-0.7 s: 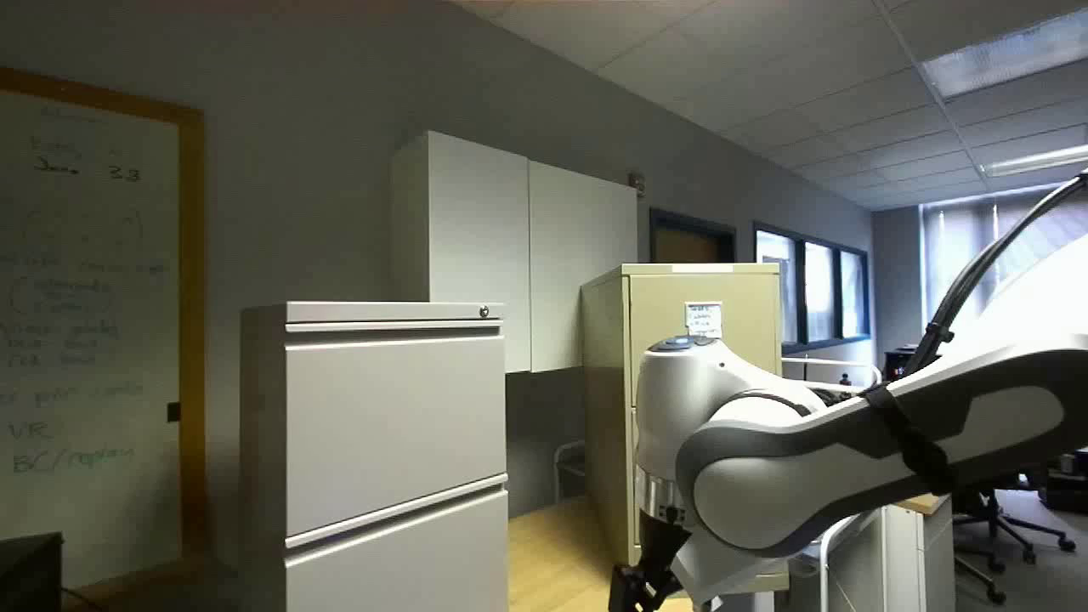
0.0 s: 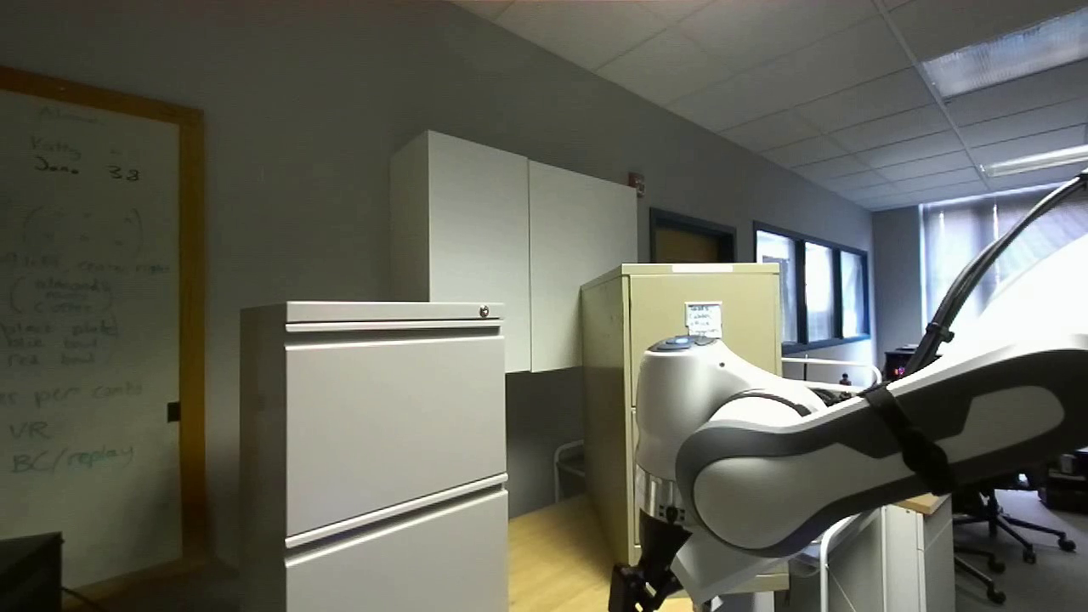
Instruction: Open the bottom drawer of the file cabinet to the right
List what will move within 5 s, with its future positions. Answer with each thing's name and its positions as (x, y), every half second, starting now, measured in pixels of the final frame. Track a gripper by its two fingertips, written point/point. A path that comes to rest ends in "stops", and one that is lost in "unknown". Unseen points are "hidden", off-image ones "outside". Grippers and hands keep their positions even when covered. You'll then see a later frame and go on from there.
gripper: (697, 610)/outside (710, 601)/outside (737, 577)/(681, 576) (761, 569)/(711, 551) (750, 523)/(707, 500) (744, 538)/(704, 514) (757, 537)/(717, 513) (763, 518)/(725, 495) (752, 508)/(715, 486) (736, 519)/(700, 499) (729, 528)/(694, 510)

